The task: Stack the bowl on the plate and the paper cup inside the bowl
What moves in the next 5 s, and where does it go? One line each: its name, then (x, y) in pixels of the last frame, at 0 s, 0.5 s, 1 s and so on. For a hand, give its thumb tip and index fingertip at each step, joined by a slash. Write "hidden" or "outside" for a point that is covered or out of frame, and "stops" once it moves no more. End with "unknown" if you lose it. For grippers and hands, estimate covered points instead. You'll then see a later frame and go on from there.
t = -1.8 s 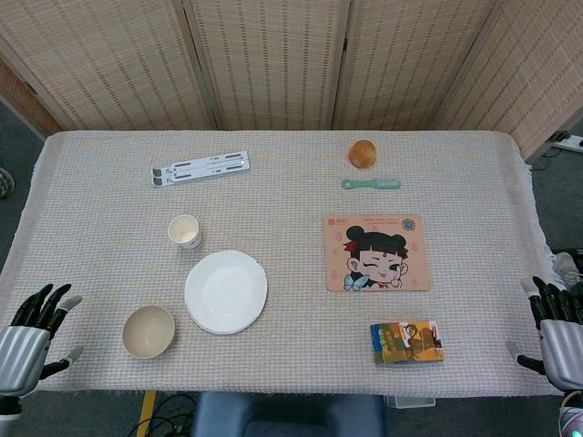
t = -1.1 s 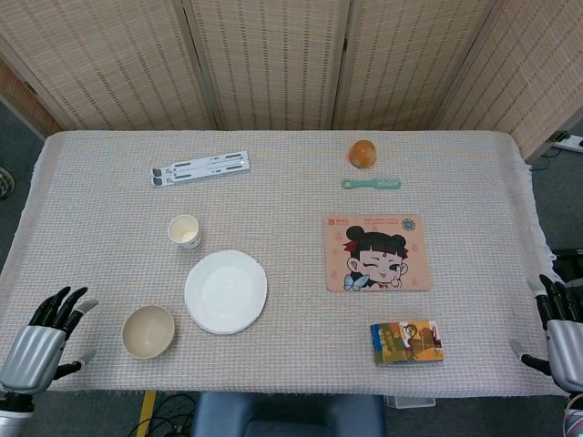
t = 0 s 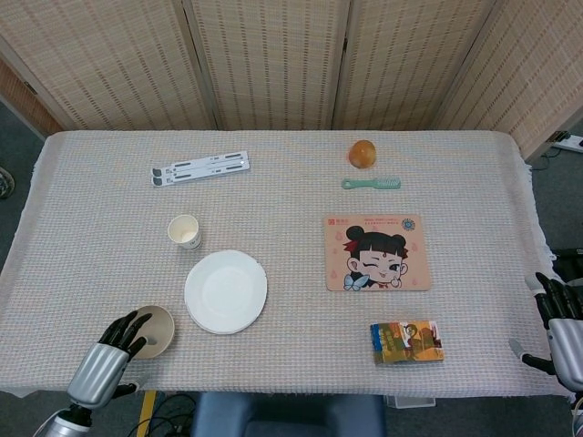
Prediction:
beige bowl: (148, 331) (148, 331) (148, 331) (148, 331) (148, 331) (148, 329) (148, 325) (149, 318) (171, 304) (203, 295) (223, 291)
left robot hand: (148, 374)/(155, 342) (157, 370)/(161, 339) (153, 367)/(157, 340) (151, 366)/(153, 343) (151, 366)/(150, 348) (152, 363)/(148, 350) (150, 359)/(146, 348) (151, 350)/(148, 342) (169, 335)/(168, 329) (194, 324)/(196, 318) (215, 318)/(216, 313)
right robot hand: (510, 340)/(526, 277) (513, 340)/(529, 276) (512, 341)/(528, 277) (511, 341)/(527, 277) (511, 341)/(527, 277) (510, 340)/(525, 277) (509, 340)/(523, 276) (509, 340)/(524, 276) (514, 338)/(531, 274) (522, 335)/(542, 272) (531, 335)/(554, 272)

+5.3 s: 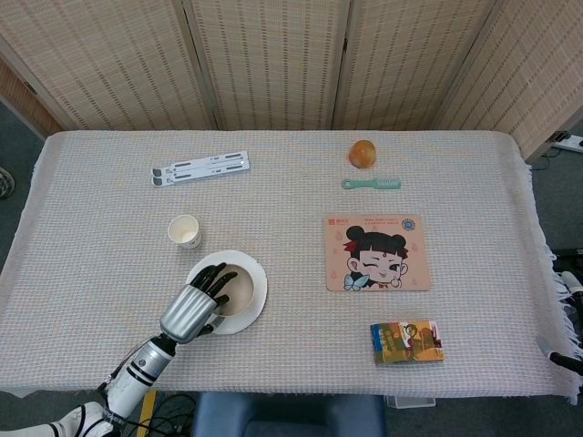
left robot hand: (223, 317)/(220, 310) (224, 313)/(221, 306) (224, 311)/(221, 304) (222, 313)/(223, 301) (216, 320)/(226, 296) (198, 316)/(210, 284) (185, 288)/(198, 251) (189, 265)/(206, 225) (190, 250)/(204, 210) (184, 247)/(199, 209) (176, 249)/(195, 212)
right robot hand: (537, 337)/(563, 273) (538, 336)/(565, 271) (539, 335)/(566, 270) (539, 334)/(565, 270) (537, 334)/(564, 270) (534, 334)/(559, 270) (535, 333)/(560, 269) (536, 329)/(563, 266) (537, 326)/(564, 264) stops

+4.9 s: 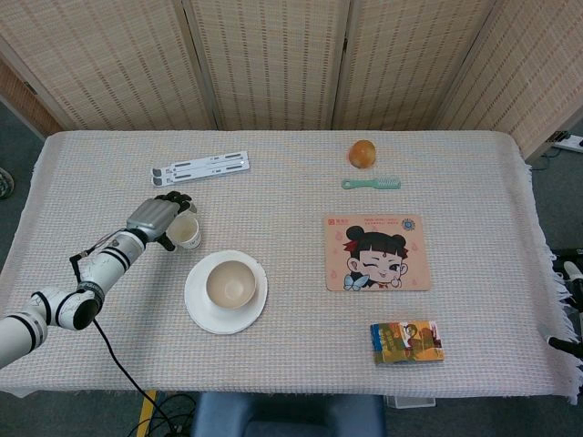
white paper cup: (185, 231) (185, 231) (182, 234) (186, 236) (186, 242) (193, 267) (220, 283) (227, 280) stops
left robot hand: (177, 249)/(196, 212) (175, 249)/(193, 214) (174, 250)/(189, 217) (179, 251)/(192, 219) (179, 259)/(192, 225) (187, 286)/(200, 249) (213, 302)/(227, 264) (221, 298)/(235, 263) (224, 299)/(238, 263) (228, 300)/(240, 264) (230, 303)/(247, 249)
right robot hand: (538, 324)/(566, 263) (539, 324)/(566, 262) (537, 323)/(564, 262) (537, 323)/(563, 262) (532, 324)/(555, 263) (522, 328)/(541, 264) (525, 330)/(545, 266) (532, 330)/(554, 266) (535, 330)/(558, 265) (537, 330)/(559, 265) (538, 329)/(562, 264)

